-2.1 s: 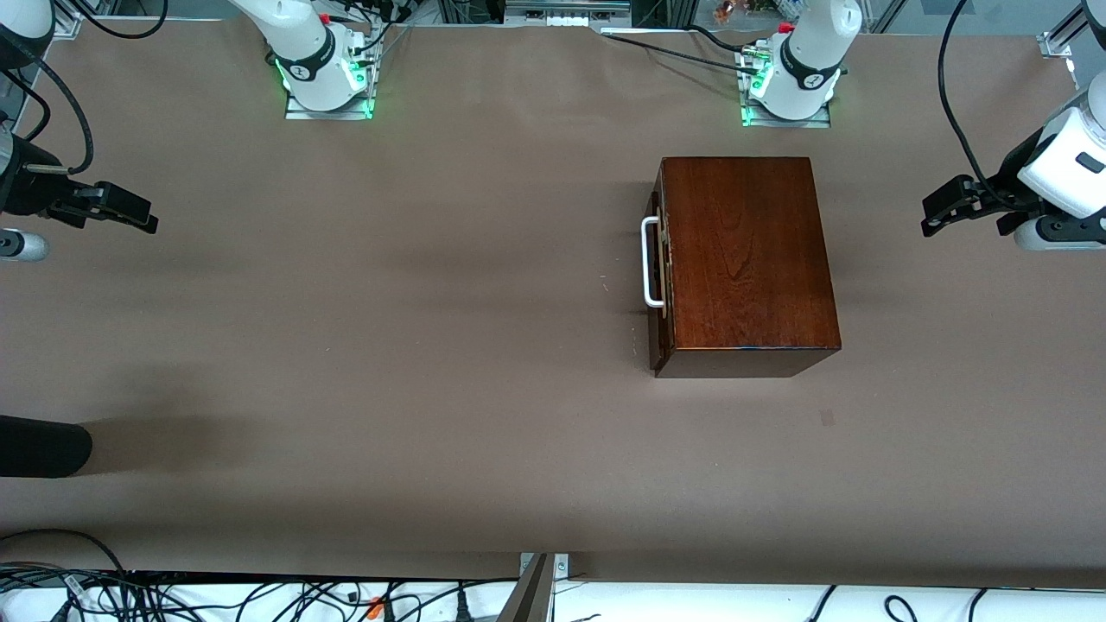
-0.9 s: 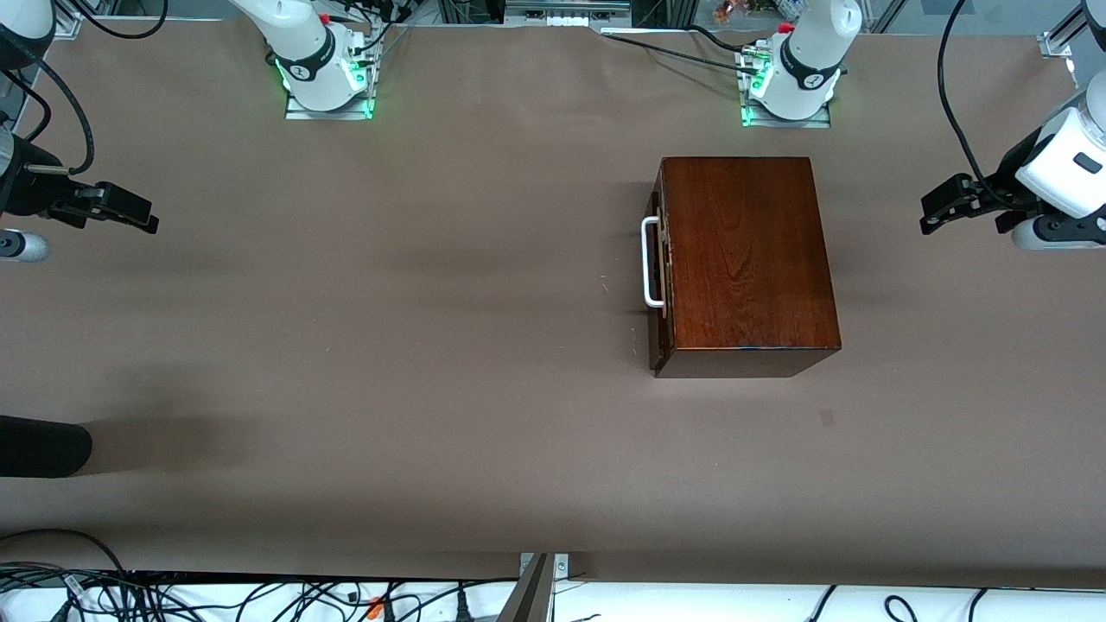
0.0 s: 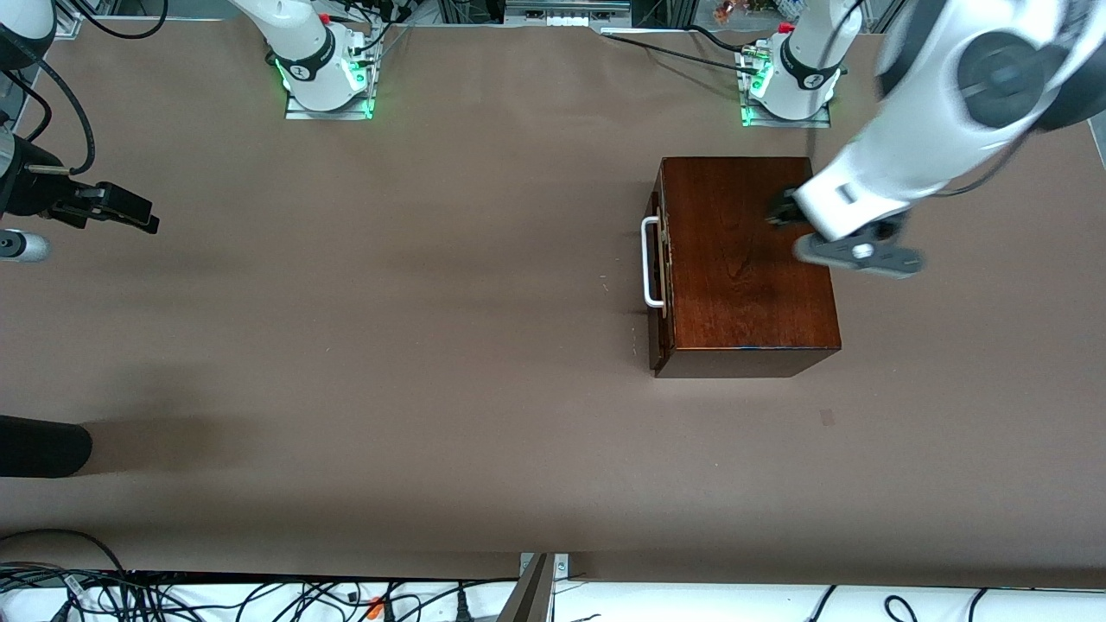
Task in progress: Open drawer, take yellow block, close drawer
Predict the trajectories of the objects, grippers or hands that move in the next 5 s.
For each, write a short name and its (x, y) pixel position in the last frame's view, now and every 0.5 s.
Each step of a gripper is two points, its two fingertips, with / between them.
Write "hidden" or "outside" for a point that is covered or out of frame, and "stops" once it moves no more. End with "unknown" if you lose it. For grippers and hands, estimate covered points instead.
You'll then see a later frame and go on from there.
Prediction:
wooden drawer with white handle: (722, 263) (722, 263) (722, 263) (722, 263) (722, 263) (722, 263) (721, 263) (713, 263) (702, 263) (691, 263) (685, 263)
robot's left gripper: (774, 226)/(838, 237) (638, 238)/(695, 245) (597, 247)/(648, 249) (609, 248)/(657, 250) (611, 248)/(656, 249) (605, 253)/(650, 253) (603, 254)/(648, 255) (590, 253)/(635, 254) (579, 253)/(625, 254) (568, 253)/(614, 254) (561, 253)/(608, 253)

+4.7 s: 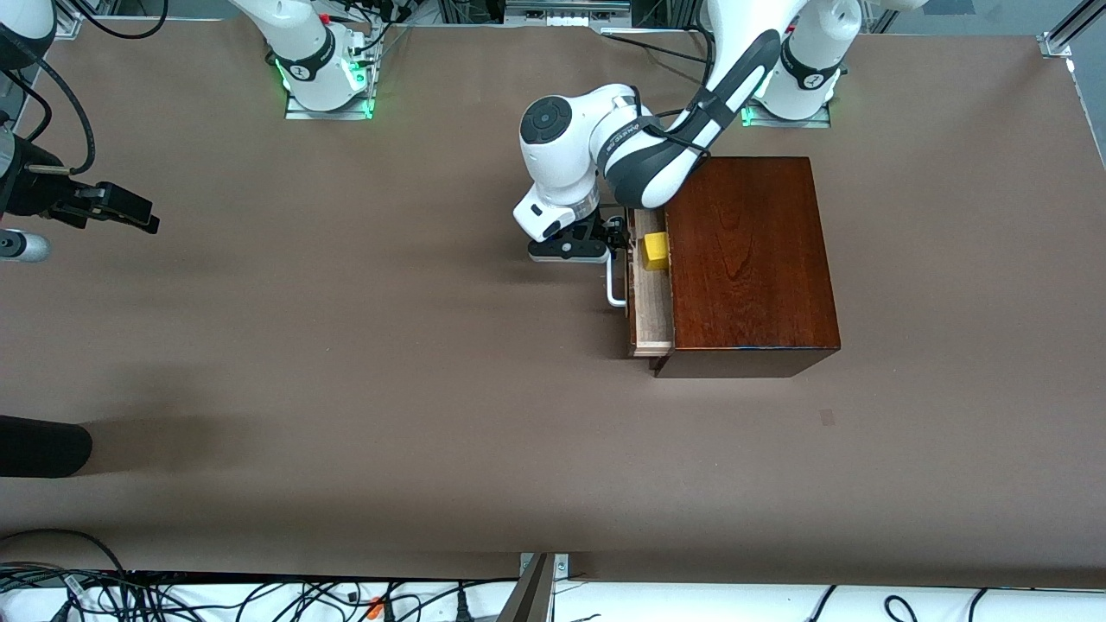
robot's left gripper: (564, 253)/(611, 254) (561, 253)/(607, 254) (558, 252)/(604, 253) (555, 252)/(601, 253) (548, 249)/(594, 250) (549, 239)/(597, 241) (617, 239)/(676, 242) (766, 239)/(834, 243) (883, 220)/(953, 229) (920, 222)/(991, 228) (916, 219)/(986, 224)
robot's right gripper: (87, 222)/(153, 227) (87, 222)/(153, 227) (90, 222)/(156, 227) (95, 223)/(161, 227) (98, 225)/(163, 229) (98, 225)/(163, 229) (107, 222)/(171, 232) (181, 211)/(239, 234) (361, 160)/(399, 205) (535, 161)/(543, 212) (615, 184)/(617, 231)

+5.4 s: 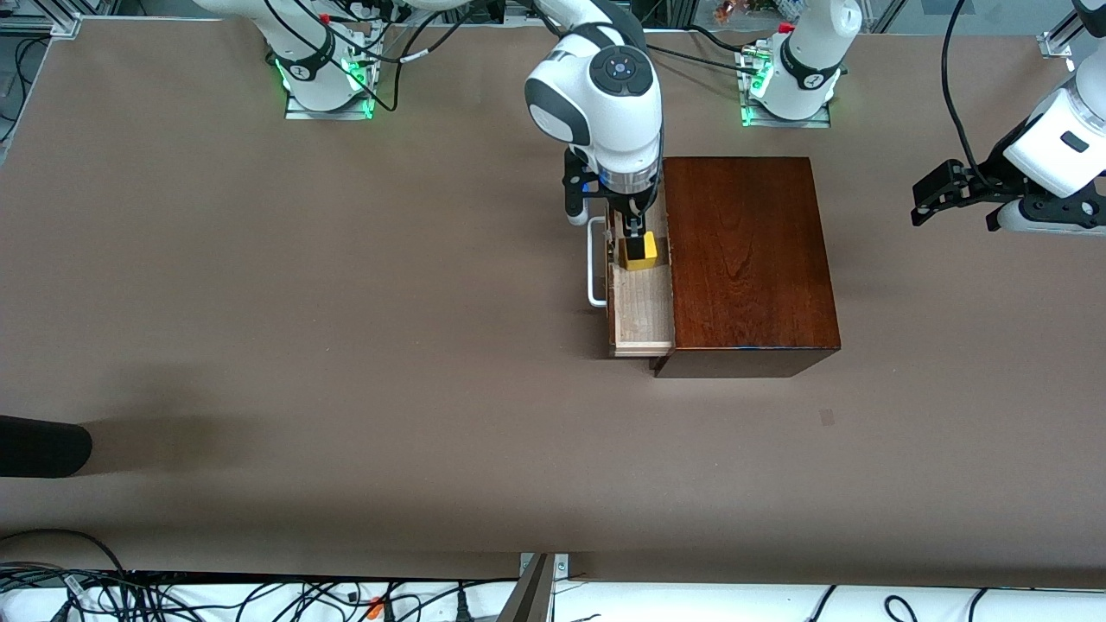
yellow block: (639, 251) (639, 251) (638, 248) (637, 233) (591, 215) (463, 224) (325, 237) (289, 248) (340, 262) (370, 272) (371, 272)
robot's left gripper: (917, 219)/(987, 224) (917, 217)/(987, 222) (917, 214)/(987, 219) (916, 211)/(986, 216) (928, 211)/(997, 214) (934, 211)/(1004, 213) (881, 162)/(947, 176) (764, 153)/(814, 190) (634, 203)/(658, 256) (570, 219)/(571, 268) (577, 242)/(568, 287)
robot's right gripper: (633, 212)/(636, 256) (638, 224)/(642, 266) (638, 234)/(641, 265) (640, 225)/(642, 250) (614, 200)/(618, 229) (457, 217)/(477, 245) (278, 227)/(306, 244) (281, 247)/(307, 253) (337, 267)/(363, 269) (361, 273)/(386, 276) (364, 272)/(387, 275)

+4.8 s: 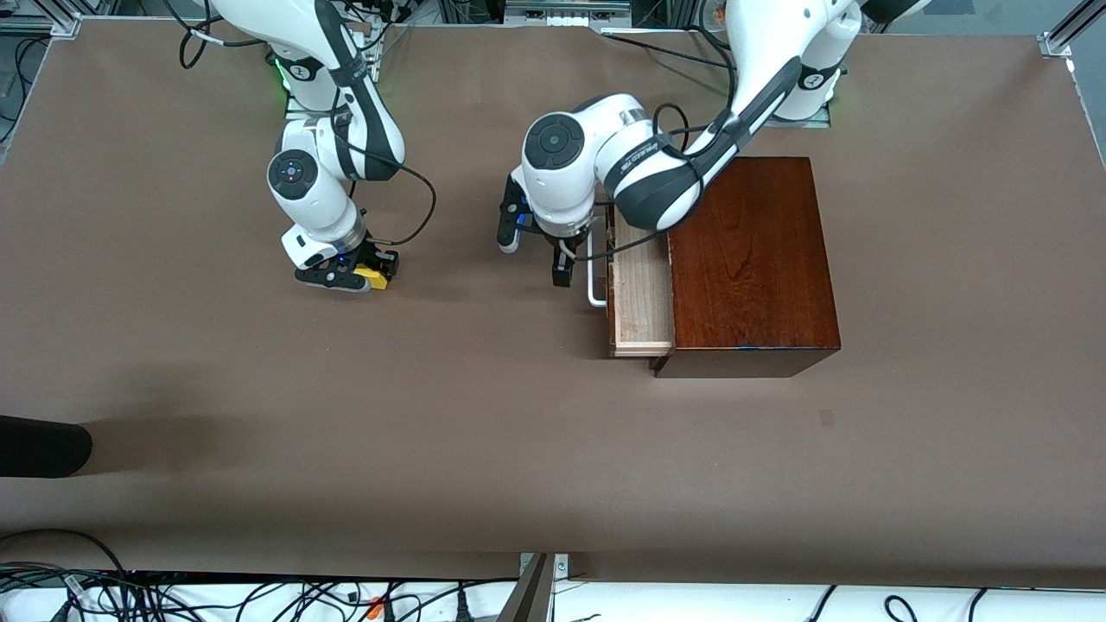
wooden drawer with white handle: (667, 263) (667, 263) (689, 263) (710, 263) (714, 263) stops
robot's left gripper: (572, 232)/(566, 278) (583, 249)/(572, 292) (604, 248)/(593, 292) (624, 255)/(616, 301) (629, 255)/(622, 301) (631, 255)/(624, 302) (622, 254)/(619, 302) (660, 244)/(690, 294) (812, 265)/(869, 303) (916, 256)/(988, 267) (921, 220)/(992, 225)
robot's right gripper: (362, 273)/(386, 277) (365, 270)/(388, 273) (359, 265)/(398, 270) (253, 248)/(303, 251) (141, 211)/(206, 216) (118, 199)/(186, 201) (97, 208)/(164, 209) stops

